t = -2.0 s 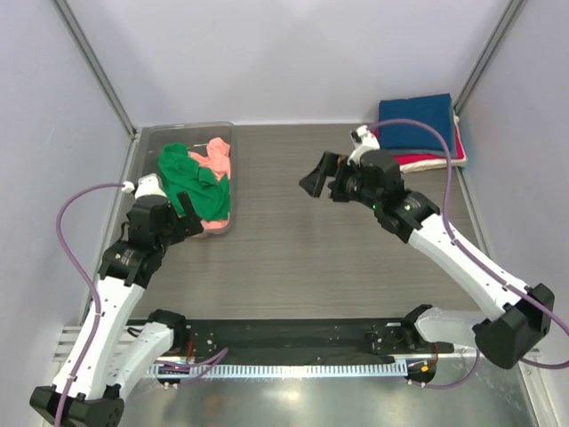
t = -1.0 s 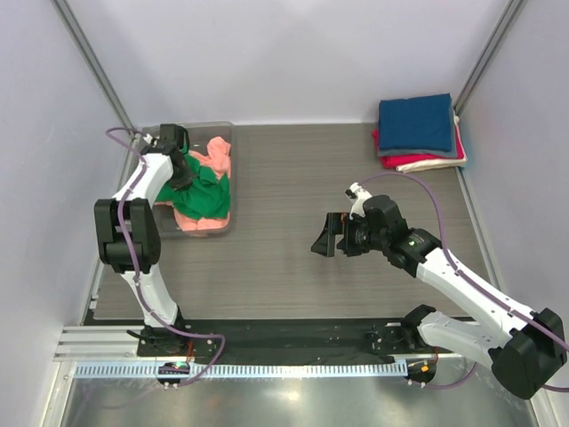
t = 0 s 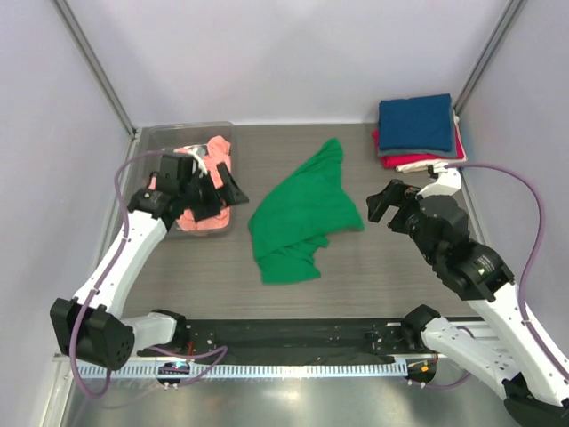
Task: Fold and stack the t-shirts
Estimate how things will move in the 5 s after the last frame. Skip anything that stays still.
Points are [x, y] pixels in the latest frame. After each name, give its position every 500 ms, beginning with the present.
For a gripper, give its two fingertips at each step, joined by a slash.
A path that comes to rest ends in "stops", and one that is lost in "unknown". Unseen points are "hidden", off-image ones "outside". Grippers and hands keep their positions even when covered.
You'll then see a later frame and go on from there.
green t-shirt: [302, 215] [302, 215] [302, 215] [302, 215] [302, 215] [302, 215] [302, 215] [302, 215] [302, 215] [302, 215] [314, 187]
clear plastic bin: [185, 180] [185, 180] [181, 180] [145, 180] stops
salmon pink t-shirt: [196, 187] [196, 187] [192, 187] [157, 185] stops
robot's left gripper: [222, 210]/[247, 198] [219, 206]/[246, 194] [249, 183]/[274, 175] [200, 177]/[223, 164] [204, 184]/[231, 173] [220, 245]/[250, 240] [267, 266]/[296, 269] [261, 272]/[292, 271] [286, 269]/[317, 273] [307, 274]/[307, 274] [237, 209]/[237, 209]
robot's right gripper: [368, 198]/[400, 205] [330, 227]/[360, 230] [331, 229]/[359, 230] [328, 232]/[357, 232] [329, 228]/[358, 228] [347, 225]/[372, 231] [351, 224]/[352, 224] [354, 221]/[354, 221] [354, 222]/[354, 223] [356, 222]/[356, 222] [385, 129]/[385, 129]

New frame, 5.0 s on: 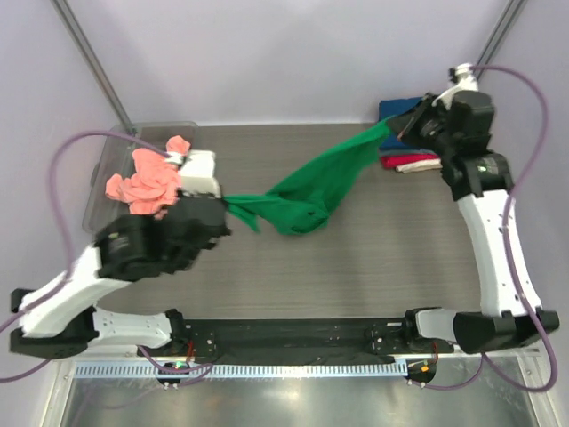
green t-shirt: [315, 185] [324, 196] [321, 212] [302, 212] stops
robot's left gripper: [229, 204]/[229, 204] [151, 166]/[151, 166] [225, 114]/[225, 114] [210, 125]/[239, 126] [225, 191]/[255, 192] [227, 245]/[254, 245] [222, 249]/[249, 248] [211, 245]/[239, 245] [210, 245]/[238, 245] [235, 267]/[258, 266] [255, 295]/[270, 293]
robot's right gripper: [390, 121]/[390, 121] [473, 110]/[473, 110] [417, 96]/[417, 97] [369, 137]/[396, 149] [349, 160]/[375, 170] [338, 147]/[362, 155] [343, 149]/[367, 156] [337, 136]/[358, 146] [364, 92]/[382, 108] [363, 132]/[388, 144] [369, 188]/[395, 200]

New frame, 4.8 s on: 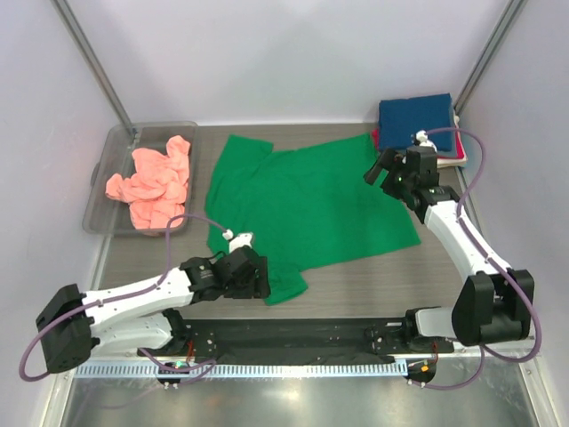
green t-shirt: [303, 210] [303, 210] [293, 213] [293, 215] [295, 219] [295, 211] [294, 203] [293, 197] stops
robot's left gripper: [248, 291]/[270, 290] [266, 292]/[266, 292] [235, 287]/[235, 287] [235, 292]/[235, 292] [244, 295]/[244, 295] [251, 259]/[251, 259] [236, 221]/[236, 221] [227, 207]/[227, 207] [214, 181]/[231, 178] [206, 248]/[224, 239] [206, 252]/[222, 241]
robot's right gripper: [366, 175]/[391, 188] [376, 206]/[402, 221] [388, 242]/[410, 261] [395, 253]/[396, 253] [406, 245]/[406, 245] [397, 239]/[397, 239] [390, 204]/[390, 204] [388, 200]/[388, 200] [383, 181]/[404, 198] [386, 217]/[405, 235] [388, 215]/[396, 222]

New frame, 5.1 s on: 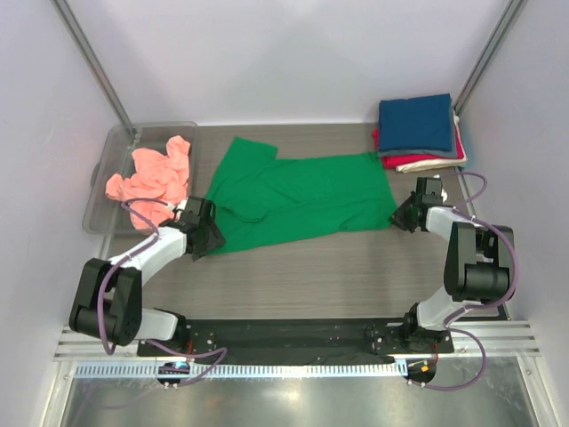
green t-shirt: [293, 196] [298, 181] [297, 219] [297, 231] stops
robot's left gripper: [206, 253]/[220, 243] [207, 201]/[207, 201] [203, 261]/[203, 261] [202, 270]/[211, 262] [207, 205]/[228, 197] [225, 152]/[244, 149] [242, 161]/[255, 158] [250, 162]/[251, 162] [252, 160]/[252, 160] [252, 160]/[252, 160] [243, 169]/[243, 169]
robot's right gripper: [391, 219]/[392, 220] [398, 194]/[398, 194] [398, 249]/[398, 249] [399, 244]/[406, 254] [401, 211]/[420, 233] [392, 208]/[411, 227] [384, 208]/[403, 227] [374, 188]/[395, 204] [382, 180]/[396, 187] [390, 182]/[390, 182] [393, 177]/[393, 177]

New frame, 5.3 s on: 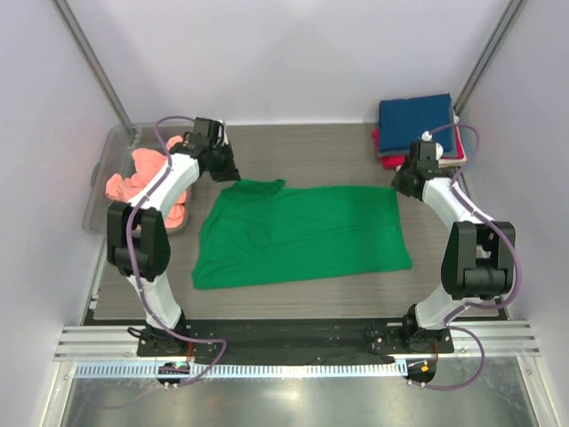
green t-shirt: [299, 234] [300, 242] [300, 249] [300, 251] [300, 250] [294, 229] [281, 237] [279, 234] [281, 225] [284, 216] [284, 216]
robot's left gripper: [241, 178]/[241, 178] [237, 204]/[237, 204] [223, 244]/[223, 244] [211, 260]/[226, 255] [229, 261]/[241, 257] [278, 174]/[287, 170] [268, 141]/[288, 134] [226, 220]/[248, 213] [221, 245]/[241, 239] [227, 264]/[247, 258] [233, 292]/[250, 285]
robot's right gripper: [396, 187]/[396, 187] [398, 202]/[398, 202] [409, 221]/[409, 221] [397, 213]/[417, 227] [359, 222]/[378, 231] [292, 280]/[311, 284] [291, 222]/[315, 227] [298, 184]/[321, 188] [292, 162]/[312, 164] [299, 154]/[322, 156] [305, 260]/[326, 259]

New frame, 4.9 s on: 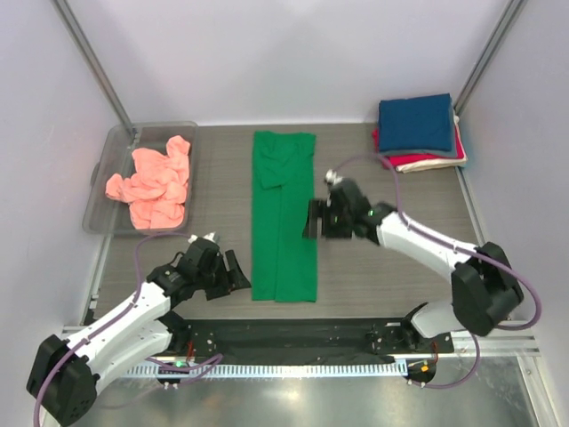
green t-shirt: [284, 216] [284, 216] [284, 216] [284, 218] [284, 209] [283, 195] [283, 190] stops
robot's left gripper: [232, 291]/[250, 284] [237, 294]/[253, 287] [246, 292]/[258, 287] [258, 295]/[258, 295] [257, 274]/[257, 274] [255, 217]/[255, 217] [254, 200]/[254, 200] [255, 177]/[263, 174] [245, 205]/[255, 200] [249, 242]/[258, 237] [250, 245]/[259, 241]
robot's right gripper: [305, 234]/[326, 235] [309, 290]/[325, 291] [310, 299]/[314, 299] [315, 300]/[315, 300] [315, 280]/[316, 280] [314, 218]/[315, 218] [312, 201]/[313, 201] [303, 182]/[318, 186] [317, 208]/[333, 212] [312, 239]/[322, 243] [311, 241]/[315, 242]

